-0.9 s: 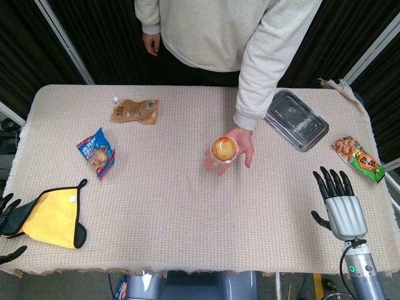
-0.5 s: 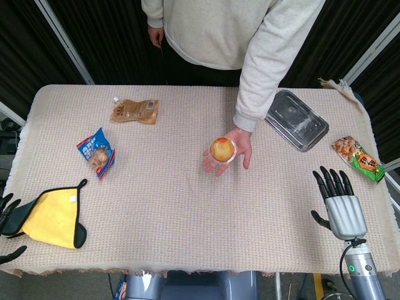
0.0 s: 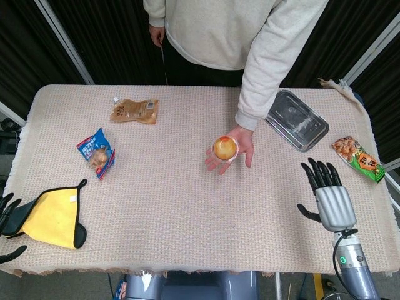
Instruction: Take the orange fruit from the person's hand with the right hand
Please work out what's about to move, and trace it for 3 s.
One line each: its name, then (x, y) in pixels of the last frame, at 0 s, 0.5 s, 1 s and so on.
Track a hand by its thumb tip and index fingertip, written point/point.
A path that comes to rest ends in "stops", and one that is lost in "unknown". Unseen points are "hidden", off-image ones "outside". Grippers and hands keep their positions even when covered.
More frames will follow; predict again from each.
orange fruit in clear cup: (225, 148) (229, 151) (227, 151) (227, 152) (227, 152) (234, 150) (269, 157)
right robot hand: (298, 205)/(301, 163) (256, 179)/(253, 137) (230, 173)/(227, 134) (228, 170)/(227, 136) (226, 162)/(226, 138) (233, 161)/(234, 136) (268, 170)/(271, 144)

